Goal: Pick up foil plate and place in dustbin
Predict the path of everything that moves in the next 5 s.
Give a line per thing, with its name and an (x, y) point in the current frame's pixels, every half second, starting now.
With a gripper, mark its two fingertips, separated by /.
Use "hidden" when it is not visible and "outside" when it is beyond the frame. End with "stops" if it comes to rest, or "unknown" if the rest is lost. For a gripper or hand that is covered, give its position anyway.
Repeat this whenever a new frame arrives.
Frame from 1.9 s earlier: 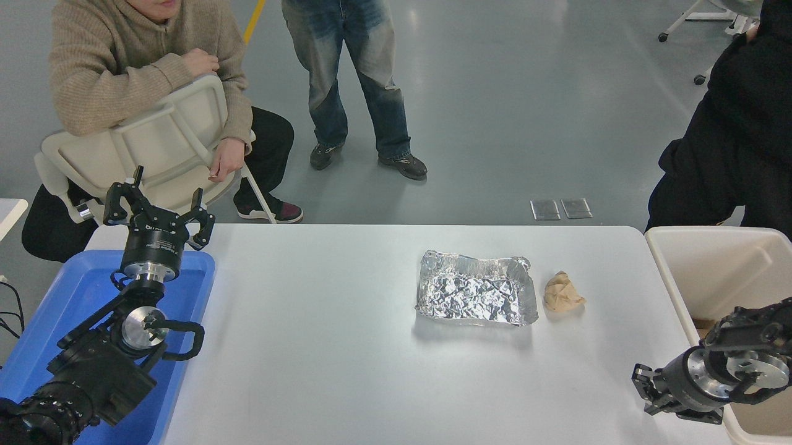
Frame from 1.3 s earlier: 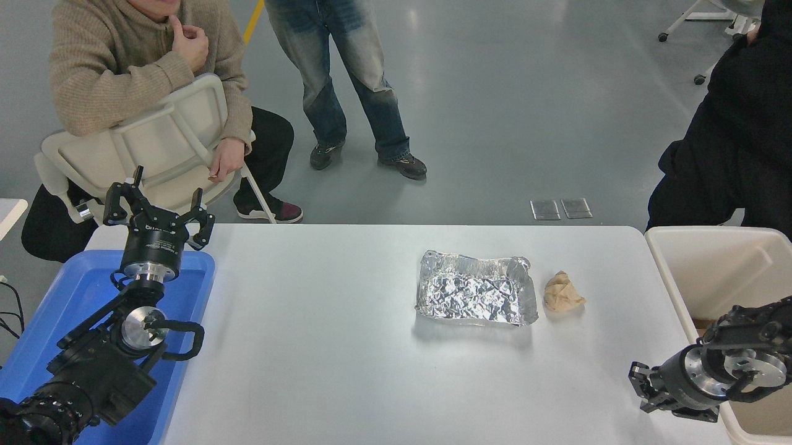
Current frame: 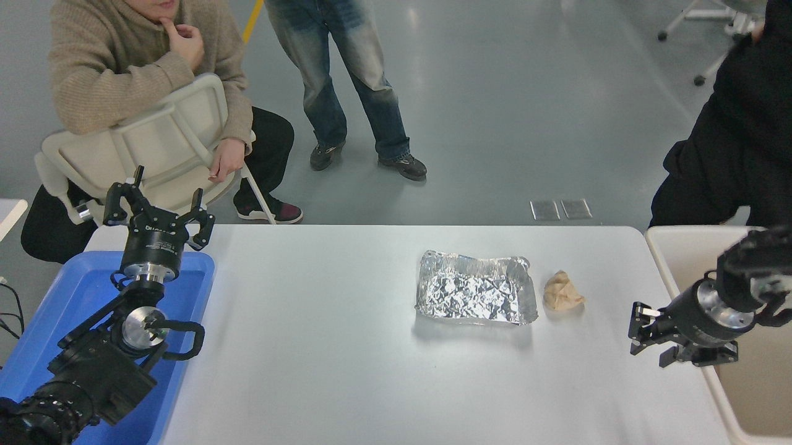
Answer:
robot's right gripper: (627, 345)/(685, 372) (625, 293)/(694, 311) (599, 206)/(671, 218) (574, 195)/(641, 206) (531, 238)/(584, 249) (502, 273)/(549, 287) (504, 284)/(547, 296) (515, 291)/(551, 301) (525, 299)/(525, 299) (526, 303)/(526, 303) (543, 294)/(543, 294)

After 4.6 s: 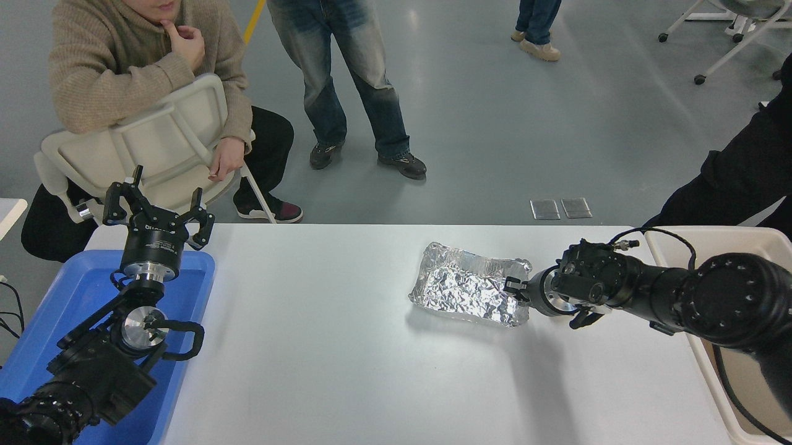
aluminum foil tray: (470, 286) (481, 271) (491, 248) (504, 214) (559, 201) (685, 209) (770, 230) (785, 268) (782, 292) (778, 303) hidden
robot's right gripper: (525, 302)/(525, 302) (548, 288)/(548, 288) (566, 240)/(566, 240) (586, 209)/(586, 209) (635, 203)/(635, 203) (785, 222)/(785, 222) outside outside outside outside outside

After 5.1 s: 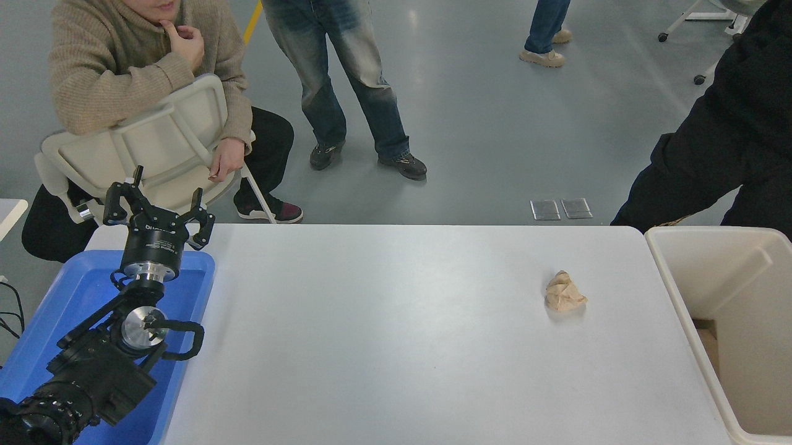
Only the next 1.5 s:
robot's right gripper: outside outside (770, 278)/outside (640, 243)/(699, 270)

